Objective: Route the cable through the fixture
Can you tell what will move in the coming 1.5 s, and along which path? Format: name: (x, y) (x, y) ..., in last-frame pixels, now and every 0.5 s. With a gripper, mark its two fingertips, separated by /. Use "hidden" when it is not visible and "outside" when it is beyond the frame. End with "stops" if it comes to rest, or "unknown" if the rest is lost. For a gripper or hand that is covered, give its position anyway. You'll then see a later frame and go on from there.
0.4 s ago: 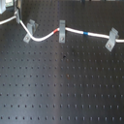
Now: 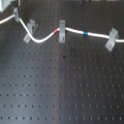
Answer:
white cable with colored bands: (57, 30) (56, 32) (55, 35) (54, 38)
robot gripper: (17, 21)/(19, 18) (19, 19)/(20, 17) (23, 22)/(25, 19) (27, 24)/(29, 21)

